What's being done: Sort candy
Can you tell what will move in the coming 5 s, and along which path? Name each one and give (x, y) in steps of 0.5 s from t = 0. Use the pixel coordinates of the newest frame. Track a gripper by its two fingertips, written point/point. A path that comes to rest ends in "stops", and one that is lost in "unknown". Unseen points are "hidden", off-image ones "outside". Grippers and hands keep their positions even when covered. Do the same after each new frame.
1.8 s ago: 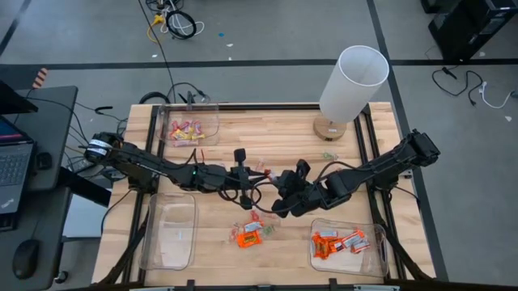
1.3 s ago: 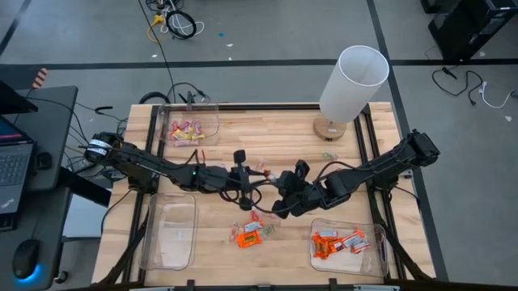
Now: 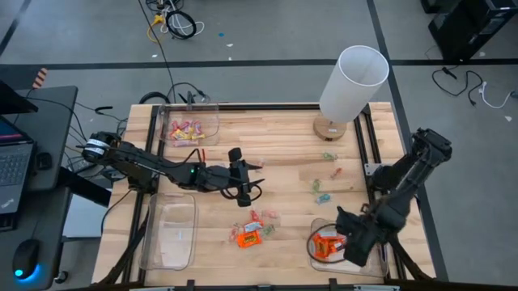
robot's left gripper: (262, 167)/(264, 178) (261, 168)/(263, 179) (261, 168)/(263, 179) (261, 168)/(263, 179) (261, 168)/(263, 179) (245, 197)/(242, 208) (241, 214)/(236, 224) (241, 219)/(236, 229) (251, 214)/(248, 225) (250, 220)/(247, 230) (249, 221)/(248, 231)
robot's right gripper: (357, 242)/(357, 241) (361, 249)/(361, 248) (358, 246)/(359, 246) (350, 245)/(352, 241) (345, 242)/(347, 239) (333, 236)/(333, 236) (327, 228)/(327, 228) (324, 223)/(324, 223) stops

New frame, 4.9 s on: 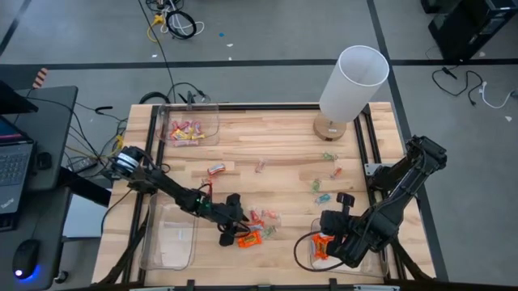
orange and white wrapped chocolate: (254, 226) (255, 226) (259, 228) (263, 222) (266, 209) (262, 196) (257, 188) (256, 187) (254, 186) (255, 185) (264, 189)
robot's left gripper: (249, 221)/(248, 231) (249, 224)/(248, 228) (252, 227)/(252, 229) (259, 226)/(258, 227) (259, 201)/(259, 202) (256, 194)/(256, 195) (249, 184)/(249, 184) (249, 184)/(249, 184) (247, 181)/(247, 181) (247, 180)/(247, 181) (249, 181)/(250, 184)
robot's right gripper: (325, 222)/(325, 222) (323, 220)/(323, 220) (320, 216)/(320, 216) (308, 219)/(308, 218) (295, 223)/(295, 219) (279, 218)/(282, 208) (262, 203)/(268, 191) (258, 193)/(263, 181) (259, 192)/(262, 186) (262, 185)/(262, 185) (265, 185)/(265, 185)

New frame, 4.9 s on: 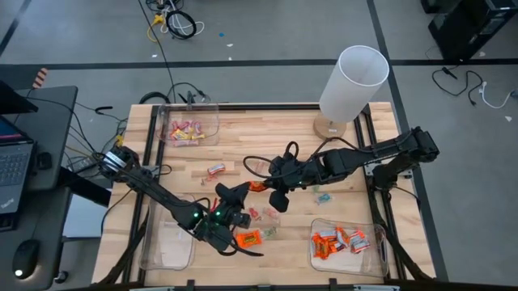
orange and white wrapped chocolate: (257, 186) (292, 199) (327, 213) (339, 236) (346, 249) (346, 252) (345, 255) (345, 255) hidden hidden hidden
robot's left gripper: (249, 182)/(250, 184) (247, 180)/(250, 186) (244, 177)/(248, 183) (244, 176)/(248, 182) (244, 176)/(248, 182) (244, 176)/(248, 182) (246, 170)/(250, 176) (264, 190)/(264, 198) (257, 216)/(253, 225) (244, 249)/(240, 260) (246, 244)/(244, 255)
robot's right gripper: (264, 185)/(264, 185) (285, 185)/(285, 185) (333, 209)/(333, 209) (347, 240)/(347, 240) (359, 248)/(359, 248) (353, 252)/(353, 252) (352, 257)/(353, 252) (340, 254)/(341, 249) (323, 241)/(323, 237) stops

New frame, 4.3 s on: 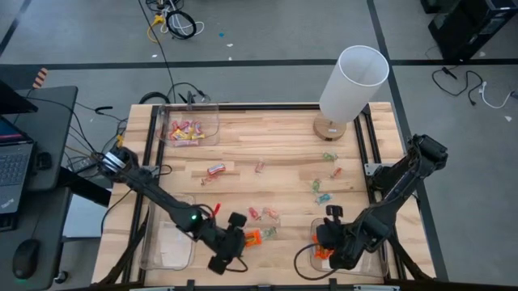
orange peanut butter cup packet: (248, 238) (249, 238) (249, 238) (249, 238) (251, 238) (256, 238) (256, 235) (249, 235) (244, 235) (241, 235) (238, 235)
robot's left gripper: (247, 245)/(242, 255) (245, 248)/(242, 259) (245, 243)/(243, 254) (241, 238)/(240, 244) (241, 239)/(241, 239) (252, 236)/(252, 236) (256, 229)/(256, 229) (245, 231)/(245, 231) (241, 233)/(241, 233) (233, 230)/(233, 234) (230, 233)/(230, 240)
robot's right gripper: (321, 241)/(321, 236) (320, 240)/(320, 235) (320, 240)/(319, 235) (318, 240)/(317, 235) (314, 235)/(313, 231) (299, 230)/(299, 225) (290, 233)/(291, 228) stops

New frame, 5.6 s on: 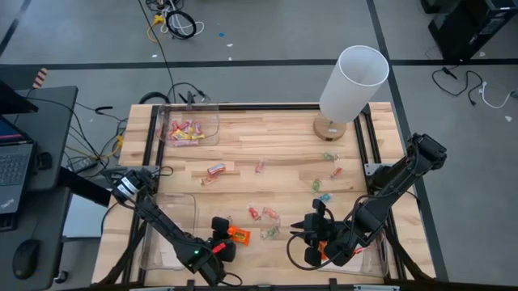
orange peanut butter cup packet: (238, 235) (238, 236) (240, 236) (249, 234) (257, 233) (263, 236) (270, 240) (273, 242) (273, 241) (273, 241) (277, 244)
robot's left gripper: (233, 235)/(232, 242) (232, 234)/(232, 239) (235, 237)/(235, 237) (245, 235)/(245, 235) (253, 230)/(253, 230) (262, 235)/(262, 235) (266, 239)/(266, 240) (267, 238)/(267, 238) (266, 234)/(266, 234) (261, 226)/(262, 229) (258, 224)/(260, 228)
robot's right gripper: (291, 232)/(292, 228) (290, 231)/(291, 226) (290, 231)/(291, 226) (290, 231)/(291, 226) (286, 236)/(287, 228) (276, 247)/(274, 230) (276, 256)/(269, 239) (274, 254)/(268, 238) (272, 250)/(270, 242) (272, 248)/(271, 245) (274, 249)/(272, 246)

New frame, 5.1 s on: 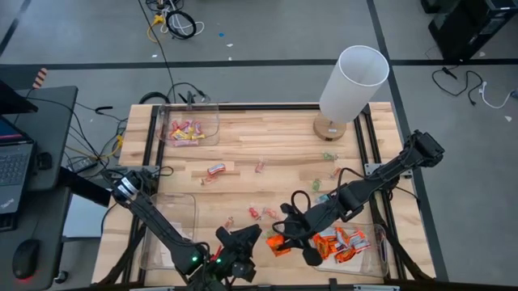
orange peanut butter cup packet: (278, 245) (312, 246) (336, 249) (352, 254) (355, 261) stops
robot's left gripper: (257, 225)/(260, 228) (257, 226)/(259, 230) (257, 226)/(259, 229) (259, 220)/(261, 223) (259, 219)/(261, 222) (259, 219)/(261, 222) (259, 219)/(261, 222) (281, 219)/(281, 224) (272, 198)/(270, 203) (258, 188)/(258, 191) (230, 164)/(230, 167)
robot's right gripper: (278, 252)/(277, 249) (327, 251)/(326, 248) (354, 247)/(353, 244) (366, 258)/(366, 255) (366, 262)/(365, 256) (364, 257)/(364, 250) (356, 254)/(355, 249) (325, 230)/(325, 225) (300, 213)/(299, 207) (275, 188)/(274, 183) (247, 161)/(247, 156)

